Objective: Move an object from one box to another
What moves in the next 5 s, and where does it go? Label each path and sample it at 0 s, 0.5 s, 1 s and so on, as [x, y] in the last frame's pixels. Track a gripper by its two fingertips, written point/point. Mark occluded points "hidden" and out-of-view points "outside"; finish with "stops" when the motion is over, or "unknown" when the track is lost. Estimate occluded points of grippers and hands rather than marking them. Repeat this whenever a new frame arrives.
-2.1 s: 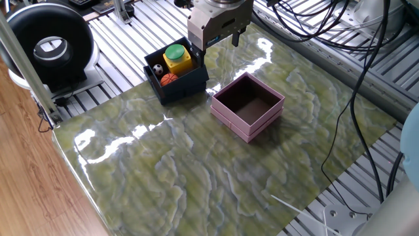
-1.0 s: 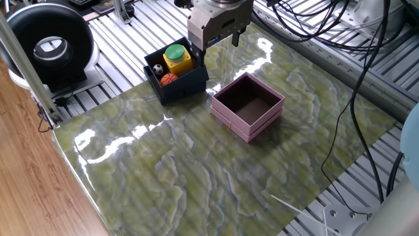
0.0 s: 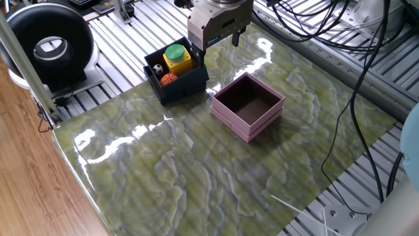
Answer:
gripper: [202, 65]/[234, 47] [216, 55]/[218, 54] [206, 51]/[208, 50] [204, 50]/[206, 49] [204, 50]/[206, 49] [205, 50]/[208, 49] [206, 50]/[210, 48] [201, 56]/[219, 44] [203, 53]/[215, 45] [207, 51]/[213, 48] [206, 54]/[212, 50]

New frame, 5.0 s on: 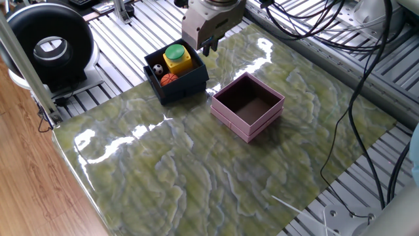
gripper: [206, 54]/[212, 50] [206, 61]/[218, 53] [209, 65]/[219, 56] [207, 65]/[217, 56] [196, 53]/[205, 44] [180, 50]/[188, 41] [173, 53]/[182, 44] [173, 55]/[182, 41] [169, 47]/[175, 32] [160, 44]/[173, 32] [163, 43]/[181, 34]

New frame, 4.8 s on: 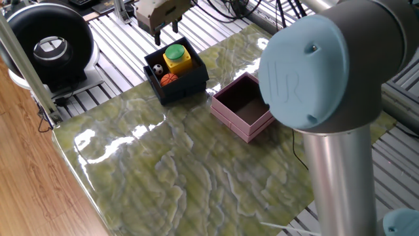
gripper: [159, 44]/[175, 33] [164, 42]/[184, 34] [164, 40]/[184, 32] [156, 46]/[184, 37] [165, 51]/[185, 44] [166, 53]/[187, 45] [163, 55]/[183, 47] [165, 58]/[185, 49] [167, 60]/[186, 51] [167, 61]/[187, 53] [168, 64]/[188, 55]

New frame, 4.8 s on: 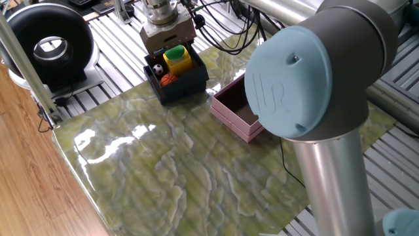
gripper: [168, 63]/[188, 54] [169, 65]/[188, 56] [171, 65]/[187, 58] [173, 64]/[186, 59] [179, 61]/[181, 61] [177, 62]/[179, 61] [176, 61]/[178, 60] stops

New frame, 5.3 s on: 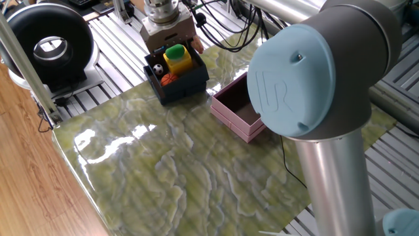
yellow and white switch box with green button: [178, 63] [181, 62] [180, 62] [180, 61] [179, 58] [175, 52] [172, 47] [173, 44] [175, 40] [182, 42] [191, 43]
gripper: [176, 57]/[178, 56] [177, 54]/[179, 53] [177, 54]/[179, 53] [176, 56]/[178, 55] [175, 50]/[177, 49] [170, 44]/[172, 42] [167, 40]/[169, 39] [168, 36]/[170, 35] [170, 32]/[172, 31] [177, 30]/[179, 29] [188, 31]/[191, 30]

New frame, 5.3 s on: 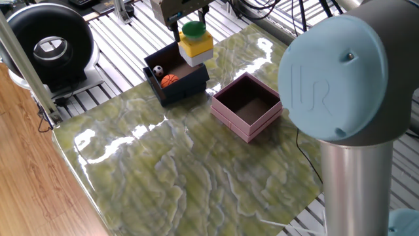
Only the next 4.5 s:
yellow and white switch box with green button: [196, 45] [197, 45] [198, 45] [199, 44] [200, 44] [203, 47] [213, 56] [223, 63] stops
gripper: [191, 35]/[193, 34] [192, 36]/[194, 35] [193, 36]/[195, 35] [194, 36]/[196, 35] [194, 36]/[196, 34] [197, 38]/[199, 37] [209, 47]/[211, 46] [218, 54]/[219, 53] stops

